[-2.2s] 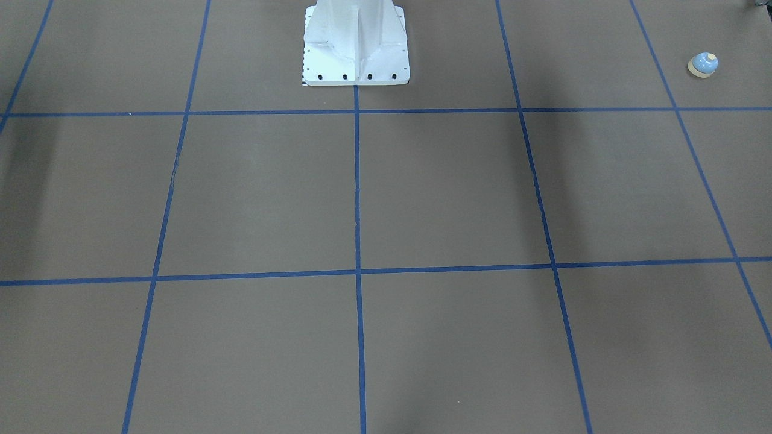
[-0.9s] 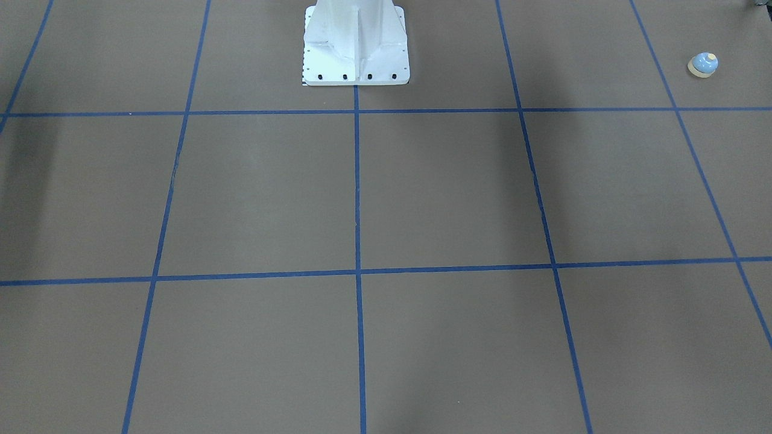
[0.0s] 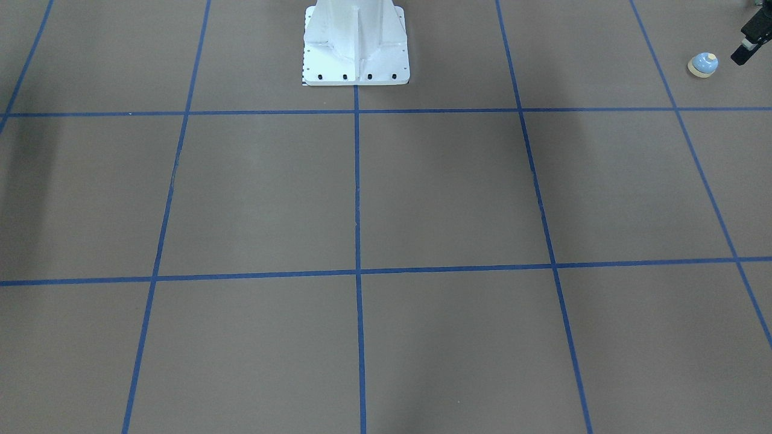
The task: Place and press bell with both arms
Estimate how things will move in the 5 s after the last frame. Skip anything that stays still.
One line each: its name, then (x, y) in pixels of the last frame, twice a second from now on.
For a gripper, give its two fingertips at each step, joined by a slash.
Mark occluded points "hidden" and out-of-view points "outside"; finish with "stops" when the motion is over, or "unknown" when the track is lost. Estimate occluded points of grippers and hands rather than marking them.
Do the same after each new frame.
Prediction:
robot's left gripper: outside/(738, 63) (743, 49)/(712, 74) (724, 48)/(706, 84) (717, 34)/(715, 72) (683, 40)/(691, 73) (677, 46)/(688, 74) (692, 50)/(703, 77) (698, 50)/(710, 77) (702, 52)/(714, 78) (704, 54)/(714, 75) (719, 50)/(727, 68)

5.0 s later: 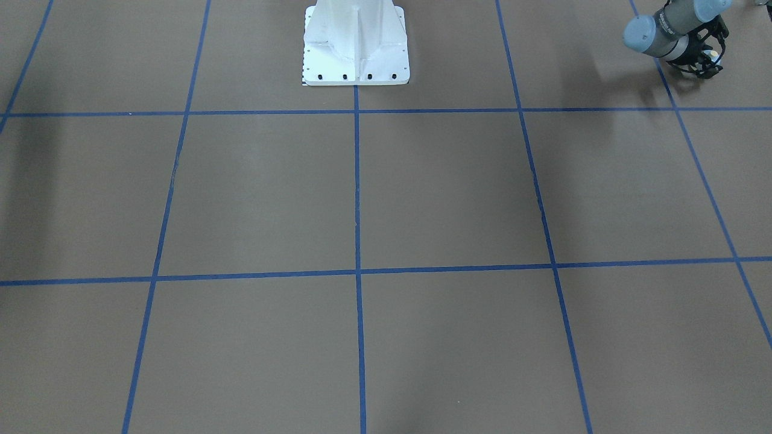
light blue bell: (706, 60) (733, 32) (755, 8) (736, 10) (717, 13) (677, 35) (631, 68) (631, 120) (632, 171) (587, 206) (517, 226)
robot's left gripper: (717, 51)/(726, 68) (755, 25)/(762, 45) outside/(756, 16) outside/(739, 15) (701, 4)/(701, 29) (640, 27)/(640, 52) (637, 57)/(635, 83) (660, 105)/(649, 133) (649, 167)/(629, 189) (607, 211)/(579, 223) (539, 239)/(508, 242)

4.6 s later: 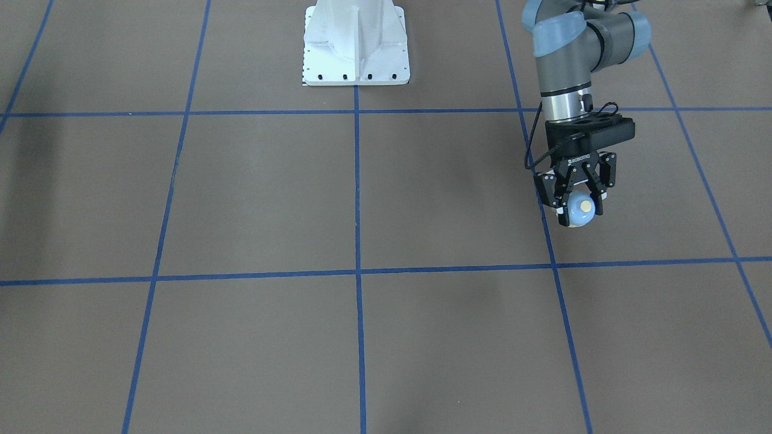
light blue bell: (579, 210) (506, 228) (447, 244) (409, 253) (377, 261) (363, 265) (354, 268) stops
robot's left gripper: (598, 216)/(569, 226) (526, 242)/(495, 244) (454, 257)/(423, 255) (411, 266)/(380, 263) (390, 275)/(359, 274) (373, 279)/(343, 277) (368, 278)/(338, 277) (370, 273)/(325, 270) (378, 296)/(328, 288) (496, 345)/(445, 336) (644, 339)/(592, 331)
robot's right gripper: outside outside outside (5, 223)/outside (45, 229)/outside (55, 230)/(0, 239) (59, 229)/(4, 237) (61, 227)/(6, 236) (107, 231)/(52, 241) (199, 252)/(154, 257) (276, 255)/(276, 255)

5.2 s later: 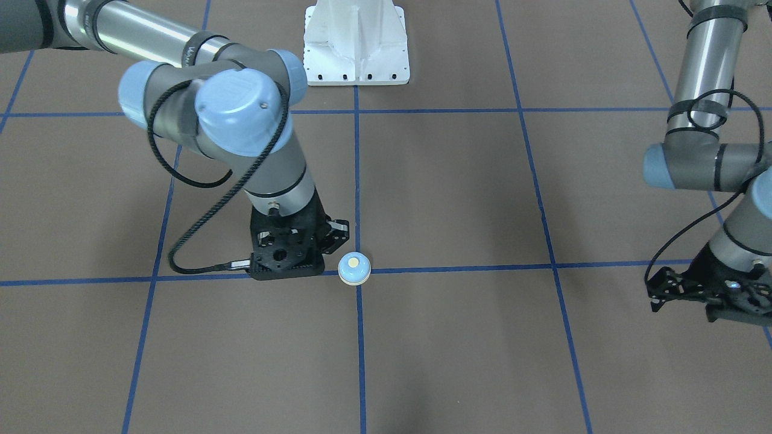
robot's left gripper: (703, 320)/(651, 310) (768, 284)/(717, 274) outside/(744, 246) outside/(759, 219) outside/(759, 214) outside/(759, 214) outside/(759, 214) outside outside outside outside
robot's right gripper: (311, 258)/(311, 258) (354, 273)/(354, 273) (362, 263)/(362, 263) (352, 261)/(352, 261) (344, 263)/(344, 263) (345, 261)/(345, 261) (347, 265)/(347, 265) (278, 234)/(251, 238) (134, 209)/(76, 220) outside outside

